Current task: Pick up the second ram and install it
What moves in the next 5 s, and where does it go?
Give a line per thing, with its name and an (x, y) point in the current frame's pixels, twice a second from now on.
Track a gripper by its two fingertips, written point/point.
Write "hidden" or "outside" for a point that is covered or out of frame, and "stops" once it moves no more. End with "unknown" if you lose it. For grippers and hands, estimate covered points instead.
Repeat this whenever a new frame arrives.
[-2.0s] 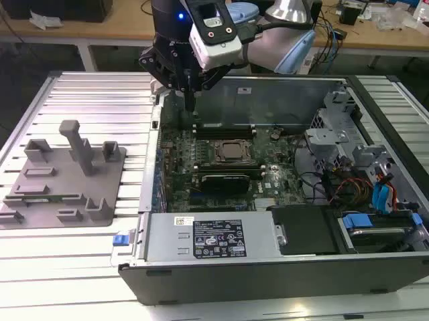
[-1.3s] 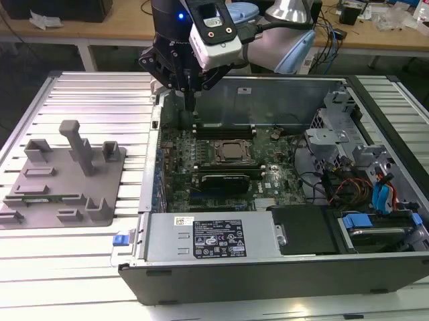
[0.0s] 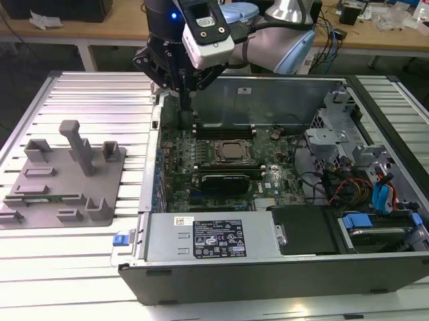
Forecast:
gripper: (183, 120)/(183, 120) (179, 121)/(179, 121) (168, 121)/(168, 121) (155, 121)/(155, 121) (143, 121)/(143, 121) (133, 121)/(133, 121) (127, 121)/(127, 121) (118, 121)/(118, 121) (110, 121)/(110, 121) (104, 122)/(104, 122) (99, 123)/(99, 123)

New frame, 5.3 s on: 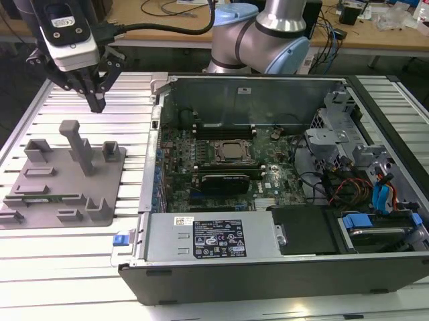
gripper: (96, 124)/(96, 124) (91, 124)/(91, 124) (86, 125)/(86, 125) (79, 126)/(79, 126) (73, 127)/(73, 127) (68, 129)/(68, 129) (65, 131)/(65, 131) (58, 135)/(58, 135) (52, 139)/(52, 139) (46, 144)/(46, 144) (41, 149)/(41, 149)

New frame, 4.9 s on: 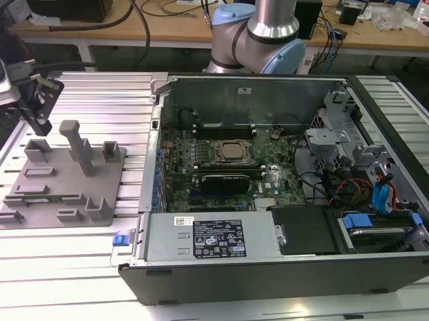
gripper: (42, 148)/(42, 148) (38, 152)/(38, 152) (35, 157)/(35, 157) (31, 162)/(31, 162) (29, 163)/(29, 163) stops

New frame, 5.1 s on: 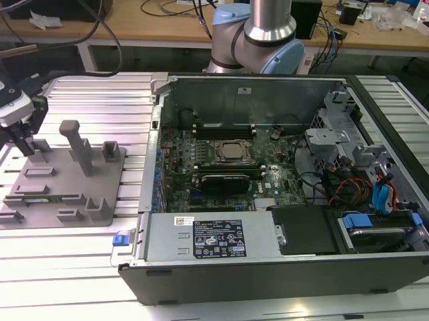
gripper: (27, 166)/(27, 166) (27, 166)/(27, 166) (26, 167)/(26, 167) (26, 167)/(26, 167) (26, 168)/(26, 168) (26, 169)/(26, 169) (26, 170)/(26, 170) (26, 171)/(26, 171) (27, 172)/(27, 172) (30, 176)/(30, 176) (29, 180)/(29, 180)

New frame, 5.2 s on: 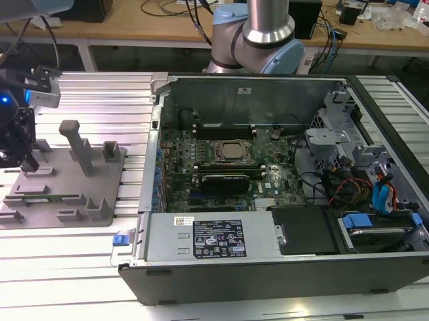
gripper: (29, 183)/(29, 183) (29, 186)/(29, 186) (28, 189)/(28, 189) (28, 194)/(28, 194) (30, 198)/(30, 198) (32, 200)/(32, 200) (33, 203)/(33, 203) (33, 204)/(33, 204) (31, 206)/(31, 206) (30, 206)/(30, 206) (33, 201)/(28, 212)

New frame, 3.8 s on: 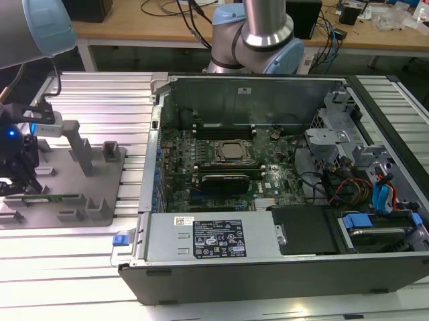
gripper: (32, 205)/(32, 205) (31, 206)/(31, 206) (31, 206)/(30, 207) (33, 201)/(28, 212) (35, 203)/(30, 214) (35, 204)/(31, 215) (35, 204)/(31, 215) (34, 207)/(32, 211) stops

